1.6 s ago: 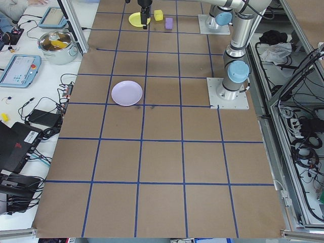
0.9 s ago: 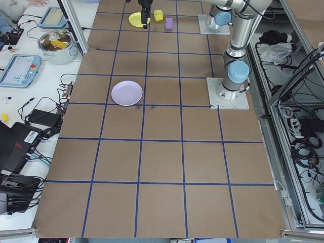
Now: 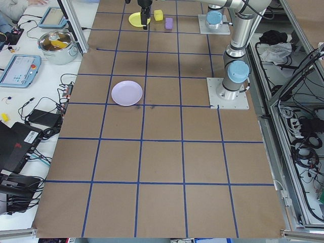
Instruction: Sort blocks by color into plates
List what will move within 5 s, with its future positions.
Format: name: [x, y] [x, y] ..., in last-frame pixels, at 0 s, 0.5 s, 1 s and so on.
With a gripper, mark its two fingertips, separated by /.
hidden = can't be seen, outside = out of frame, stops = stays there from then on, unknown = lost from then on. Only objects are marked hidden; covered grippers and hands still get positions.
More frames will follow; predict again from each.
yellow block: [158, 15] [158, 15] [158, 15] [158, 14] [157, 14] [152, 13] [145, 12] [140, 11] [140, 15] [140, 19] [140, 19]
robot's right gripper: outside [160, 8]/[158, 2] [160, 13]/[158, 8] [160, 17]/[159, 15] [156, 16]/[156, 16] [153, 5]/[153, 5] [143, 4]/[143, 4] [138, 13]/[137, 10] [140, 18]/[137, 12] [142, 14]/[140, 9] [151, 12]/[151, 7]

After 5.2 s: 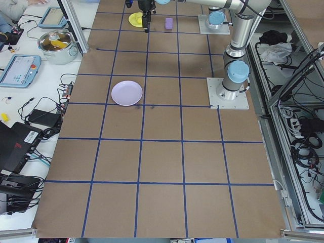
purple block: [169, 23] [169, 23] [169, 23] [169, 23] [164, 21] [160, 19] [159, 30] [157, 44] [156, 56] [155, 60] [154, 62]
robot's right gripper: [155, 14]/[155, 9] [164, 20]/[164, 15] [171, 24]/[171, 22] [171, 24]/[171, 24] [167, 19]/[167, 19] [162, 18]/[162, 18] [159, 29]/[159, 29] [158, 48]/[159, 46] [158, 58]/[161, 52] [154, 51]/[159, 46] [147, 31]/[150, 26]

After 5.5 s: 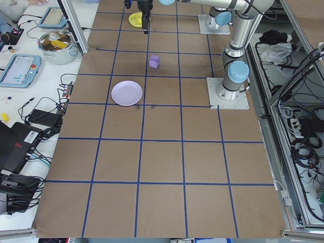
robot's left gripper: [146, 34]/[148, 23] [147, 34]/[148, 23] [148, 34]/[149, 24] [147, 39]/[149, 29] [147, 48]/[151, 38] [150, 55]/[154, 46] [152, 59]/[156, 50] [152, 59]/[157, 50] [153, 61]/[157, 52] [155, 63]/[159, 54] [157, 62]/[157, 60]
robot's right gripper: [147, 14]/[147, 7] [149, 10]/[148, 3] [148, 9]/[147, 2] [148, 9]/[147, 1] [149, 6]/outside outside stops

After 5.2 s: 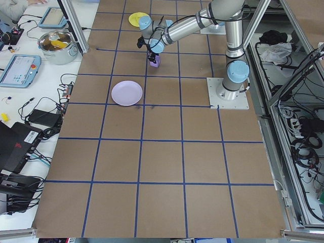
purple block: [155, 61] [152, 59] [146, 63] [137, 73] [129, 82] [128, 85] [127, 89] [127, 91] [128, 93] stops
robot's left gripper: [157, 62]/[157, 61] [156, 61]/[157, 60] [143, 60]/[143, 59] [134, 73]/[135, 72] [130, 85]/[130, 83] [127, 90]/[128, 86] [125, 93]/[129, 83] [125, 94]/[128, 83] [125, 93]/[128, 82] [125, 86]/[128, 75] [133, 60]/[135, 50]

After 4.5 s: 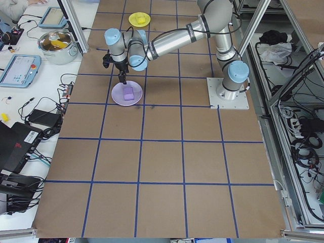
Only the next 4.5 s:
robot's left gripper: [125, 84]/[128, 73] [135, 58]/[136, 48] [146, 42]/[147, 31] [145, 43]/[147, 32] [145, 43]/[146, 33] [145, 44]/[146, 33] [145, 42]/[146, 31] stops

